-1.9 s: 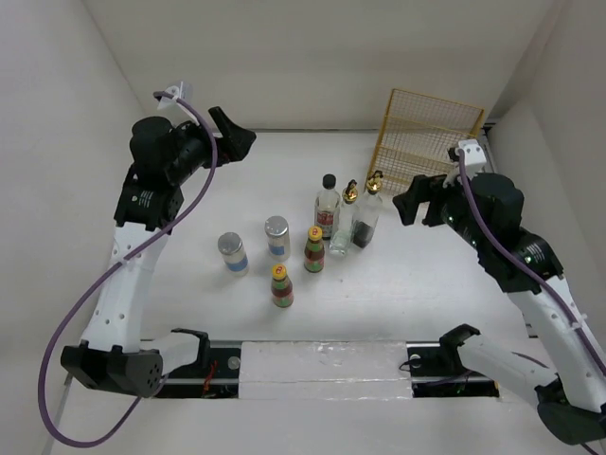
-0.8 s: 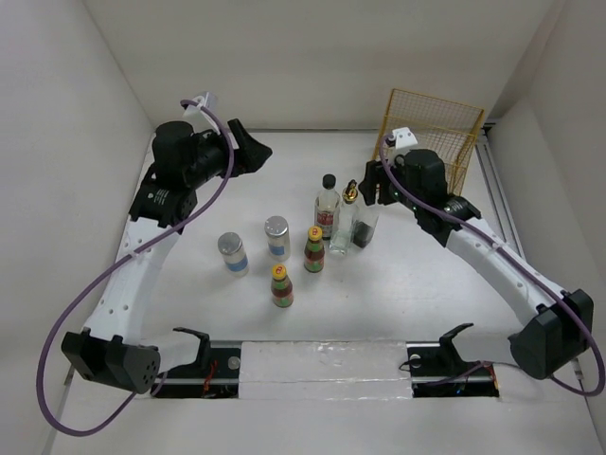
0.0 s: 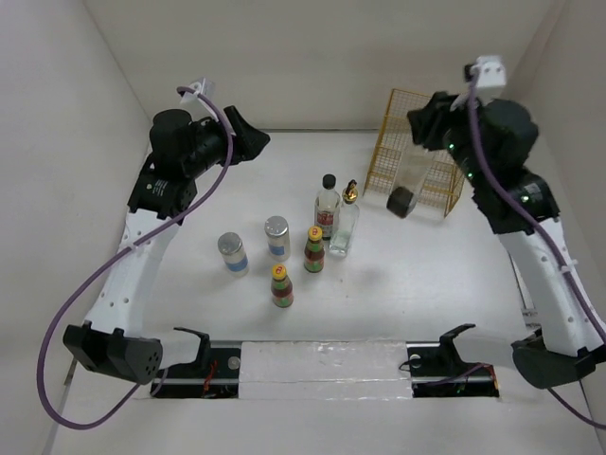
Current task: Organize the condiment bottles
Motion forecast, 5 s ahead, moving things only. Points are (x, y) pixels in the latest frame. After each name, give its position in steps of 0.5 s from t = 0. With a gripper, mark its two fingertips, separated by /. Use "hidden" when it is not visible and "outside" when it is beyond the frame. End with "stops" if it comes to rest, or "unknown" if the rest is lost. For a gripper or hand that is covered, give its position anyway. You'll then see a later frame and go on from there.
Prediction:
gold-spout glass bottle with dark contents: (415, 169) (420, 116) (428, 71) (430, 79) (434, 69) (424, 81) (408, 110) (404, 117) stops
robot's left gripper: (248, 139)/(268, 136) (265, 140)/(284, 137) (267, 139)/(287, 136) (269, 139)/(288, 135) (268, 138)/(287, 134) (267, 138)/(286, 134) (267, 139)/(286, 135) (266, 142)/(286, 138) (259, 145)/(291, 136) (265, 145)/(270, 144) (274, 149)/(283, 148)
robot's right gripper: (412, 110)/(426, 109) (439, 35)/(453, 37) (437, 20)/(450, 25) (452, 19)/(463, 26) (467, 19)/(477, 29) (451, 39)/(461, 48) (423, 71)/(433, 78) (406, 79)/(428, 92) (440, 52)/(464, 63) (376, 186)/(403, 176) (343, 208)/(368, 195)

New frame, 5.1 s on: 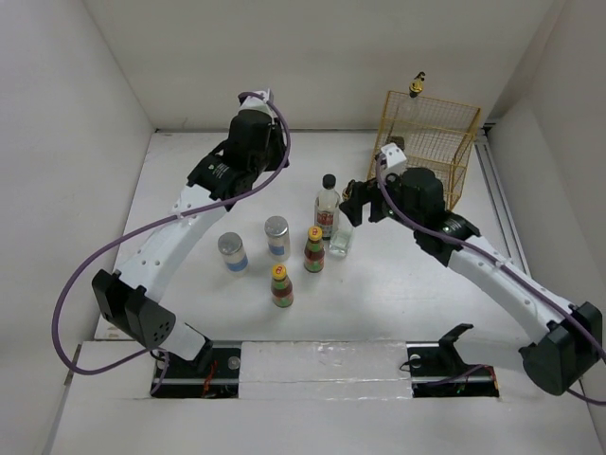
clear gold-spout glass bottle: (345, 220) (346, 222) (398, 190) (449, 99) (457, 87) (462, 74) (452, 76) (428, 118) stops
robot's right gripper: (339, 205)/(364, 193) (340, 195)/(350, 190) (386, 141)/(399, 139) (457, 44)/(472, 47) (470, 47)/(484, 51) (489, 29)/(501, 37) (477, 35)/(489, 42) (439, 83)/(450, 89) (436, 97)/(448, 103) (453, 66)/(466, 72) (345, 180)/(374, 170)

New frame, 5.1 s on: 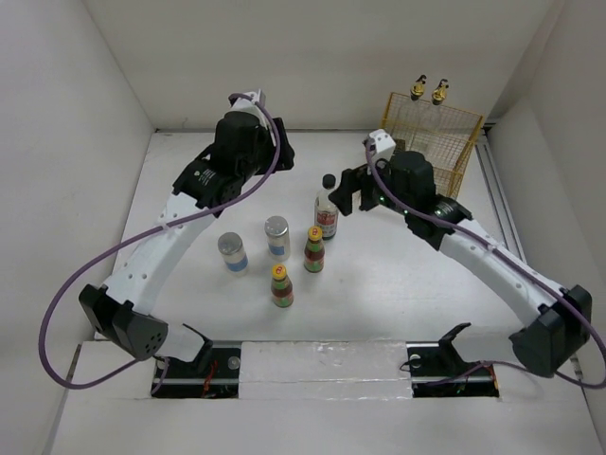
black-capped bottle with red label: (327, 209) (325, 209) (318, 210) (431, 107) (469, 120) (479, 99) (475, 98) (464, 116) (455, 134) (453, 139) (453, 139)
robot's left gripper: (268, 154)/(292, 152) (267, 162)/(290, 159) (268, 166)/(291, 164) (268, 164)/(291, 161) (271, 158)/(294, 155) (273, 159)/(296, 157) (274, 158)/(297, 155) (275, 158)/(297, 155) (275, 158)/(297, 155) (275, 158)/(297, 155) (271, 146)/(277, 145)
robot's right gripper: (329, 195)/(355, 183) (315, 194)/(334, 184) (314, 189)/(323, 184) (447, 73)/(461, 73) (488, 74)/(500, 78) (508, 43)/(521, 47) (497, 58)/(509, 62) (485, 68)/(497, 70) (462, 113)/(473, 115) (460, 93)/(488, 100) (353, 181)/(374, 170)

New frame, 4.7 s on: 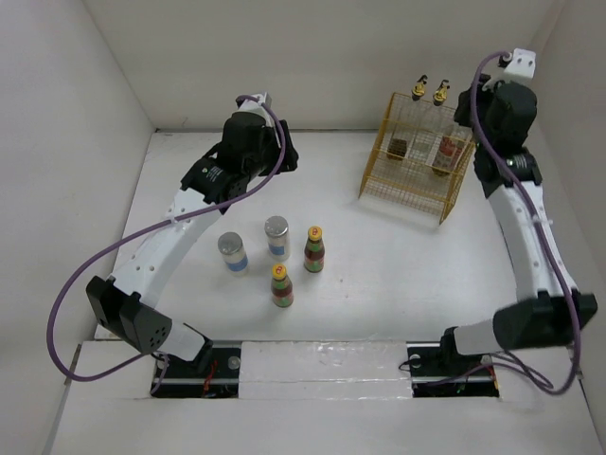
yellow-capped sauce bottle: (314, 250) (314, 250) (313, 251) (344, 205) (391, 146) (411, 130) (401, 150) (399, 155) stops
robot's left gripper: (275, 157)/(296, 155) (263, 147)/(276, 144) (257, 149)/(275, 145) (259, 152)/(277, 148) (262, 156)/(280, 152) (262, 157)/(279, 153) (261, 156)/(279, 153) (261, 156)/(279, 153) (260, 155)/(278, 152) (252, 142)/(272, 136) (245, 159)/(266, 154)
robot's right gripper: (461, 94)/(465, 95) (326, 223)/(347, 203) (302, 249)/(317, 232) (327, 211)/(336, 204) (401, 99)/(414, 98) (414, 97)/(426, 97) (401, 127)/(412, 127) (390, 131)/(415, 131) (375, 145)/(377, 145) (289, 273)/(300, 242) (268, 288)/(278, 261)

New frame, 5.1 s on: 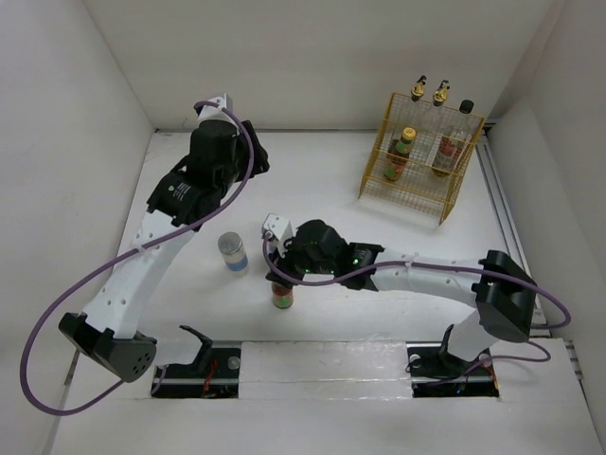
yellow-capped sauce bottle: (281, 287) (326, 231) (417, 154) (446, 136) (438, 157) (431, 165) hidden (430, 163) stops
silver-lid shaker with blue label: (277, 238) (277, 238) (277, 238) (277, 238) (277, 238) (277, 238) (277, 238) (277, 238) (277, 238) (375, 136) (394, 156)
robot's left gripper: (245, 158)/(265, 153) (253, 161)/(272, 157) (272, 160)/(290, 156) (273, 155)/(292, 151) (274, 156)/(293, 152) (274, 156)/(293, 152) (272, 143)/(277, 142) (248, 140)/(270, 133) (239, 139)/(263, 131) (265, 137)/(289, 134) (274, 139)/(297, 136)
robot's right gripper: (266, 277)/(271, 267) (312, 203)/(323, 194) (431, 103)/(445, 103) (453, 106)/(465, 108) (442, 136)/(453, 137) (427, 141)/(451, 144) (370, 141)/(373, 139) (273, 254)/(289, 231) (266, 237)/(280, 223) (364, 131)/(385, 125) (385, 146)/(405, 144)

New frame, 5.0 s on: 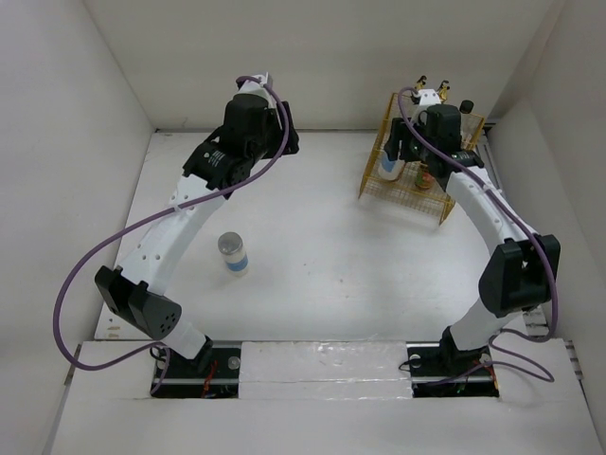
silver-lid shaker with blue label: (395, 156) (392, 172) stops
silver-lid shaker with blue label: (233, 254) (233, 254) (233, 254) (233, 254) (233, 254) (235, 253) (379, 159) (415, 166) (431, 171) (427, 181) (419, 185)
robot's left gripper: (274, 139)/(297, 136) (275, 144)/(298, 142) (273, 143)/(296, 140) (233, 127)/(257, 115) (216, 131)/(244, 116) (219, 143)/(248, 130) (253, 144)/(292, 134) (282, 150)/(319, 145) (291, 160)/(327, 161) stops
robot's right gripper: (385, 146)/(405, 144) (383, 167)/(402, 165) (370, 160)/(400, 157) (267, 231)/(284, 206) (229, 274)/(241, 247) (228, 256)/(239, 240) (373, 153)/(396, 148) (415, 160)/(436, 162) (427, 155)/(447, 159) (418, 173)/(437, 177) (408, 175)/(438, 180)

